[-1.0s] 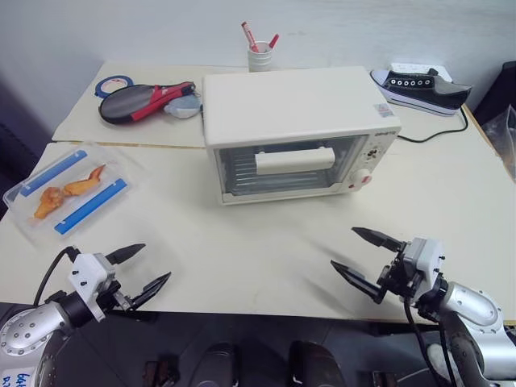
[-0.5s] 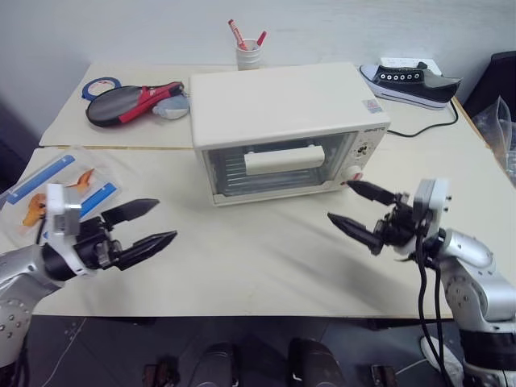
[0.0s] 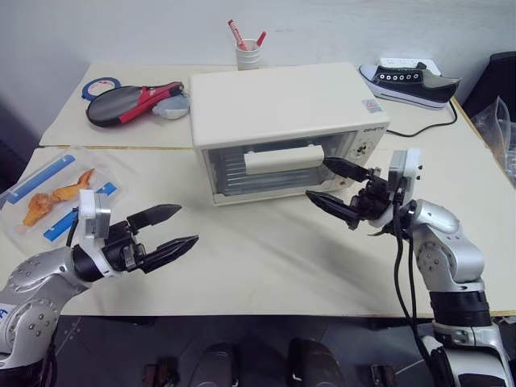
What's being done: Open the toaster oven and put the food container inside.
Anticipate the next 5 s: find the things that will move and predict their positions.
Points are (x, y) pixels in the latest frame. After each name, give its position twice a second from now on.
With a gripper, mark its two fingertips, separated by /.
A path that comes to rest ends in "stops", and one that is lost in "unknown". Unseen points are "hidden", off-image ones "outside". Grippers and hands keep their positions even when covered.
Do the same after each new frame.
glass toaster oven door with white handle: (276, 168) (284, 210) (283, 210) (288, 228) (279, 233) (285, 234) (276, 236) stops
clear food container with blue clips and chicken: (60, 198) (58, 198) (56, 199) (68, 194) (54, 201) (60, 197) (43, 205) (36, 204) (30, 201) (47, 214) (188, 234)
left gripper: (182, 206)/(199, 237) (177, 210)/(190, 231) (218, 198)/(220, 201) (227, 224)/(230, 228) (177, 227)/(190, 239) outside outside outside outside (7, 218)/(5, 221) (145, 221)/(143, 224)
right gripper: (322, 160)/(306, 192) (318, 217)/(307, 259) (317, 218)/(308, 262) (360, 246)/(344, 284) (352, 209)/(336, 248) (295, 198)/(286, 248) (302, 203)/(293, 252) (305, 206)/(296, 253) (308, 208)/(298, 255) (318, 211)/(306, 256) (353, 218)/(335, 256)

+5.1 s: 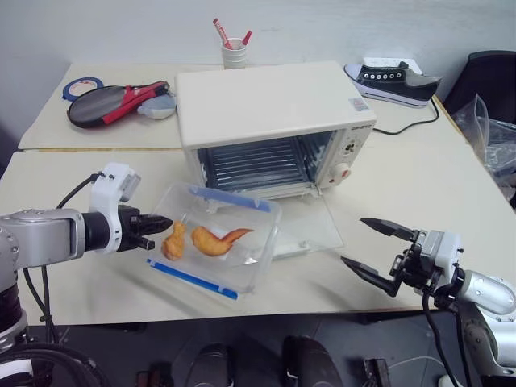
clear food container with blue clips and chicken: (216, 239) (259, 226) (266, 221) (269, 222) (268, 224) (270, 222) (271, 202) (273, 173) (269, 162) stops
left gripper: (173, 222)/(170, 225) (213, 213)/(211, 216) (224, 204)/(222, 208) (227, 196)/(229, 204) (181, 205)/(197, 223) (203, 263)/(204, 269) (238, 241)/(238, 244) (248, 207)/(249, 210) (245, 193)/(246, 196) (208, 208)/(213, 220) (136, 233)/(152, 267)
right gripper: (360, 219)/(340, 256) (369, 223)/(346, 259) (370, 219)/(345, 256) (371, 217)/(345, 253) (357, 235)/(338, 269) (314, 296)/(313, 300) (300, 242)/(300, 245) (303, 196)/(303, 199) (317, 187)/(317, 190) (334, 218)/(334, 221) (327, 237)/(328, 240)

